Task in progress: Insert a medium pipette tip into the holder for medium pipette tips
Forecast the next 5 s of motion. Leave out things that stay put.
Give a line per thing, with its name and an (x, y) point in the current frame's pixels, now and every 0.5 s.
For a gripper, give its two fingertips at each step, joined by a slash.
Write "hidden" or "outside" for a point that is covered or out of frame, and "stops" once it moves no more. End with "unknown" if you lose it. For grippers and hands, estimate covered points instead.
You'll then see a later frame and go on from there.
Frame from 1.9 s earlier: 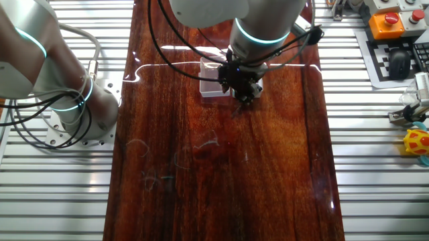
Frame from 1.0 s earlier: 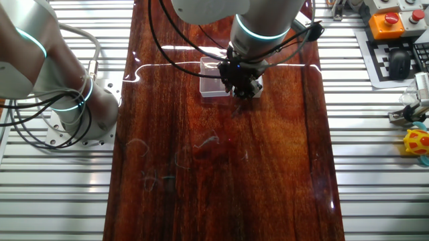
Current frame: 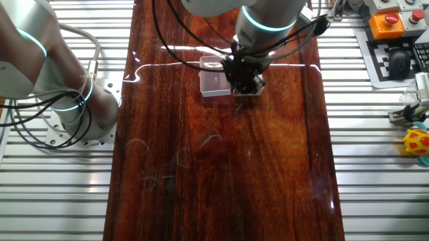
blue pipette tip: (236, 90) (237, 88) (237, 88) (237, 87) (238, 85) (240, 83) (241, 82) stops

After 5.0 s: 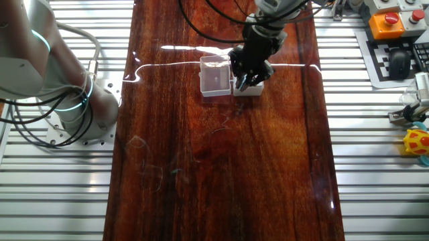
gripper: (240, 88)/(242, 89) (239, 90)/(241, 91) (239, 90)/(241, 91) (239, 90)/(241, 91) (239, 90)/(241, 91) (239, 89)/(241, 90) (240, 87)/(242, 88) (239, 86)/(242, 88) (233, 84)/(249, 93) (228, 84)/(251, 100) (224, 90)/(239, 104)

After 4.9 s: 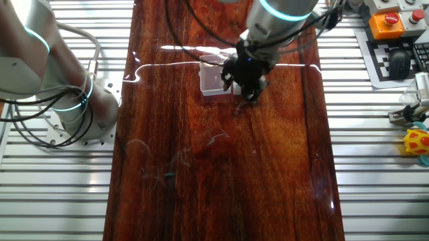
gripper: (226, 90)/(241, 104) (228, 95)/(233, 100) (232, 93)/(232, 93) (234, 89)/(234, 89) (238, 85)/(238, 85) (239, 86)/(239, 86) (235, 91)/(235, 91) (236, 89)/(236, 89) (240, 83)/(240, 83) (241, 83)/(241, 83) (237, 90)/(237, 90)

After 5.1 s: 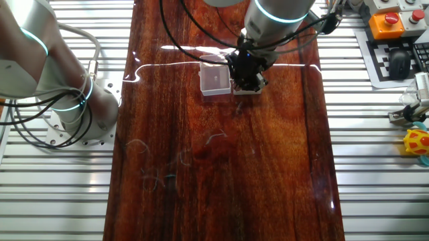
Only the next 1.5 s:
gripper: (237, 89)/(237, 89) (242, 81)/(242, 81) (241, 88)/(241, 88) (238, 97)/(238, 97)

